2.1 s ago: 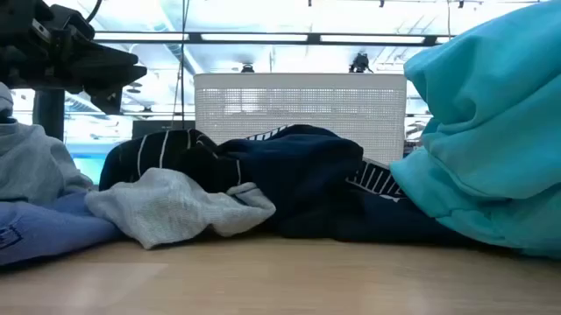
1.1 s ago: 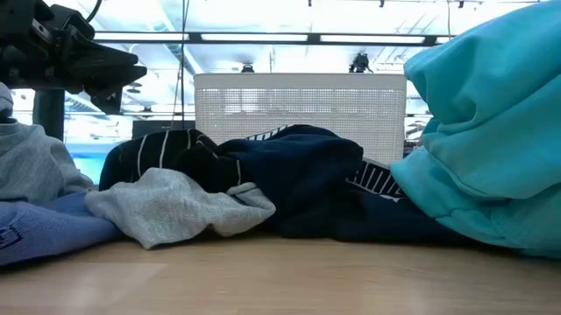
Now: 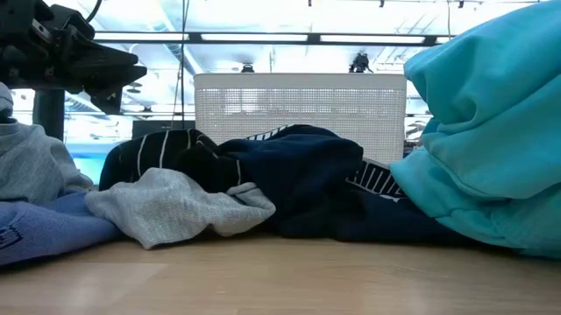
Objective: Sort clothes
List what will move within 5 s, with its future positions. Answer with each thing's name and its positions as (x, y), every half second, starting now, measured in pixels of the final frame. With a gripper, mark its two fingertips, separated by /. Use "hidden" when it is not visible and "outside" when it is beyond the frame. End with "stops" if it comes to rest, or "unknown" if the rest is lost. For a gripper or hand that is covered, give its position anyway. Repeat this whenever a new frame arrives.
robot's right gripper: (431, 96)/(438, 99) (431, 96)/(438, 99) (431, 96)/(438, 99) (431, 96)/(438, 99) (431, 96)/(438, 99) (431, 96)/(438, 99) (431, 96)/(438, 100) (431, 89)/(436, 102) (429, 74)/(432, 83) (441, 24)/(441, 33) (397, 24)/(394, 33)

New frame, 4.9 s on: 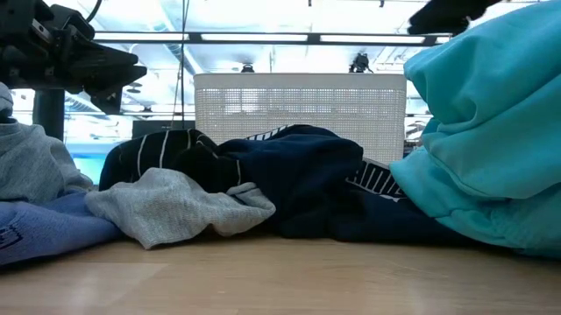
navy Puma boxer briefs: (333, 188) (333, 188) (333, 188) (333, 188) (332, 187) (332, 185) (328, 177) (324, 168) (276, 94) (254, 7) (316, 48)
robot's right gripper: (405, 22)/(404, 30) (370, 37)/(364, 47) (328, 95)/(322, 100) (304, 132)/(299, 135) (305, 132)/(304, 133) (293, 118)/(290, 122) (288, 139)/(282, 147) (268, 66)/(268, 66) outside outside outside

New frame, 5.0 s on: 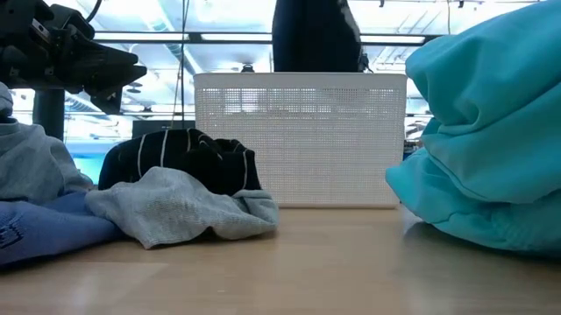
navy Puma boxer briefs: (316, 48) (331, 75) (340, 92) hidden hidden hidden hidden hidden hidden hidden hidden
black striped sock: (158, 166) (158, 166) (158, 166) (158, 166) (158, 166) (158, 166) (158, 166) (158, 166) (156, 172) (202, 97) (260, 1)
robot's left gripper: (144, 70)/(136, 60) (144, 70)/(136, 60) (144, 70)/(136, 60) (144, 70)/(136, 60) (143, 47)/(134, 35) (142, 19)/(136, 6) (179, 23)/(174, 11) (173, 99)/(166, 88) (163, 167)/(157, 163) (180, 46)/(180, 46) outside
robot's right gripper: outside (322, 14)/(323, 16) (326, 15)/(330, 25) (328, 23)/(331, 31) (322, 39)/(325, 46) (352, 41)/(356, 49) (405, 5)/(409, 18) (431, 46)/(435, 58) (453, 66)/(457, 78) (452, 64)/(455, 76) (448, 63)/(451, 74)

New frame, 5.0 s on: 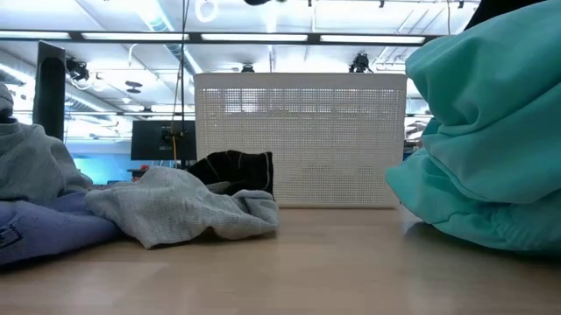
black striped sock: (260, 1) (268, 42) hidden hidden hidden hidden hidden hidden hidden hidden hidden
black striped sock with gray toe: (230, 179) (230, 179) (230, 179) (230, 179) (230, 179) (230, 179) (236, 189) (249, 163) (281, 54) (277, 51) hidden
robot's left gripper: outside (258, 23)/(260, 21) (260, 29)/(264, 23) outside (215, 11)/outside (212, 119)/(209, 112) (212, 193)/(211, 194) (233, 133)/(233, 133) outside (270, 33)/(270, 33) (261, 44)/(265, 42)
robot's right gripper: (448, 63)/(451, 74) (446, 62)/(448, 72) (446, 62)/(448, 72) (445, 62)/(447, 72) (442, 58)/(445, 69) (439, 53)/(442, 66) (438, 52)/(441, 65) (437, 51)/(441, 65) (422, 70)/(423, 81) (396, 46)/(395, 62) (409, 47)/(403, 66)

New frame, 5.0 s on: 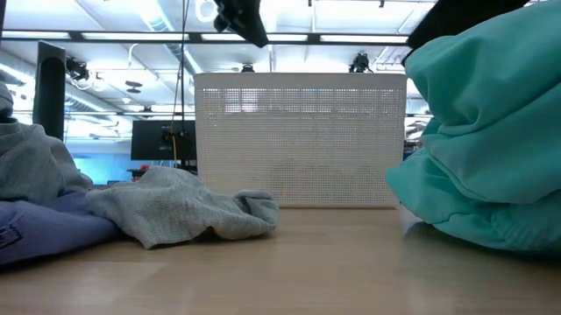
turquoise garment: (494, 135) (491, 145) (489, 156) (472, 154) (397, 102) (322, 50) (290, 37) (311, 112) hidden hidden hidden
robot's left gripper: (261, 44)/(265, 42) (249, 36)/(251, 30) (231, 9)/outside (176, 21)/(172, 7) (160, 74)/(152, 61) (151, 102)/(141, 89) (150, 106)/(139, 94) stops
robot's right gripper: (409, 47)/(403, 66) outside/(477, 20) outside/(525, 179) (487, 140)/(485, 141) outside outside outside (276, 69)/(277, 70) (266, 163)/(271, 164) (286, 76)/(293, 82) outside

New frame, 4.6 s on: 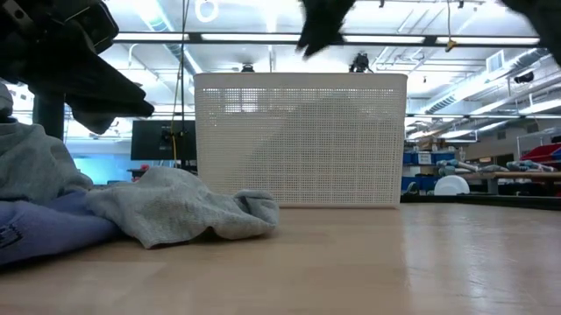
light gray sock: (181, 209) (184, 202) (187, 194) (187, 161) (184, 45) (214, 16) (235, 44) hidden hidden hidden hidden
robot's left gripper: (151, 110)/(142, 97) (154, 115)/(142, 103) (164, 179)/(151, 174) (184, 114)/(184, 113) outside outside outside outside (241, 9)/(243, 2) outside outside
robot's right gripper: (298, 48)/(304, 55) outside outside outside outside (193, 126)/(207, 119) (101, 170)/(118, 169) (97, 220)/(112, 220) (125, 195)/(136, 198) (175, 96)/(181, 105) (170, 128)/(176, 137)

